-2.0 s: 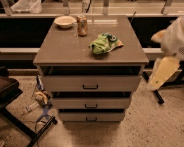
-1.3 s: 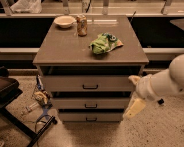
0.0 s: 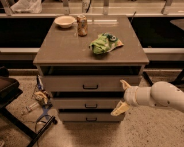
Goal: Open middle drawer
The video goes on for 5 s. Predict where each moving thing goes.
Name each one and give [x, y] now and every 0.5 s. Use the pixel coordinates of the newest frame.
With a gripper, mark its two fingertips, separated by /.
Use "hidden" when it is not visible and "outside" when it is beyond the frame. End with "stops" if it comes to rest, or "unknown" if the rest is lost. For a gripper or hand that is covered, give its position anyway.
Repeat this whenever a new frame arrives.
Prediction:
robot gripper: [121, 80]/[112, 115] [119, 90]/[109, 122] [116, 97]/[108, 127] [113, 96]/[107, 126] [111, 96]/[106, 125] [110, 96]/[105, 125] [110, 95]/[106, 123] [109, 94]/[106, 120] [105, 96]/[102, 115] [105, 98]/[102, 113] [104, 100]/[103, 110]

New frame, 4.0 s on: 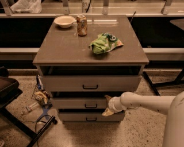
gray drawer with black handle: [91, 101] [91, 102] [90, 103] [90, 104] [90, 105] [90, 106] [90, 107] [90, 108] [90, 108] [90, 109] [90, 109]
robot gripper: [105, 96]/[102, 115] [105, 98]/[102, 113] [104, 100]/[103, 110] [104, 102]/[103, 109] [104, 104]/[103, 110] [104, 105]/[103, 112] [104, 107]/[103, 114] [104, 109]/[103, 116] [104, 109]/[103, 116] [104, 111]/[104, 118] [105, 112]/[104, 119]

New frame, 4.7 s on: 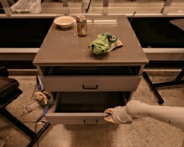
gray drawer with black handle: [90, 109] [90, 109] [90, 110] [90, 110] [90, 111] [90, 111] [90, 111] [90, 111] [90, 111] [90, 111] [90, 113]
robot gripper: [104, 112]/[104, 118] [105, 112]/[104, 119] [105, 113]/[105, 120] [105, 115]/[105, 121] [106, 115]/[106, 122] [106, 116]/[106, 122] [106, 116]/[106, 123] [109, 109]/[108, 134] [111, 107]/[109, 138] [109, 112]/[107, 133] [108, 118]/[108, 127]

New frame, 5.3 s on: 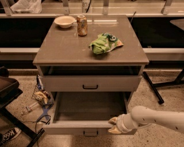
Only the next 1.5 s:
robot gripper: [108, 121]/[108, 131] [110, 124]/[109, 133] [110, 125]/[110, 134] [111, 126]/[110, 135]

